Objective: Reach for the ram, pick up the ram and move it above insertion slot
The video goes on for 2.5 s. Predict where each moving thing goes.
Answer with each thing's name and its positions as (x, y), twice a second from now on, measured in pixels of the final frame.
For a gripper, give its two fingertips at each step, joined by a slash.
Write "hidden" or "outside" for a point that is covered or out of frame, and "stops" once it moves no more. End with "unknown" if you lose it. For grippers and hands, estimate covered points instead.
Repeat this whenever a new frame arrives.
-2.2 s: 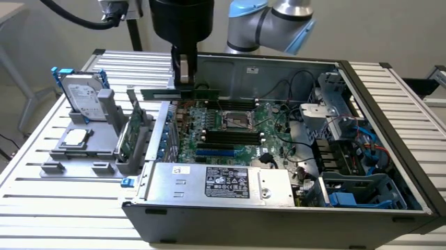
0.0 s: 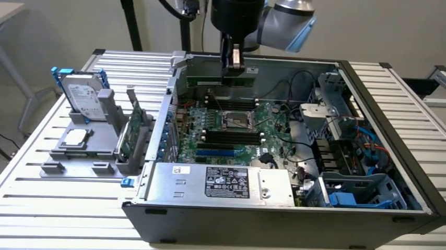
green RAM stick: (220, 82) (225, 81) (228, 79) (231, 78) stops
gripper: (229, 82)/(230, 84) (234, 81)/(234, 82) (237, 80)/(237, 81) (239, 79)/(239, 80) stops

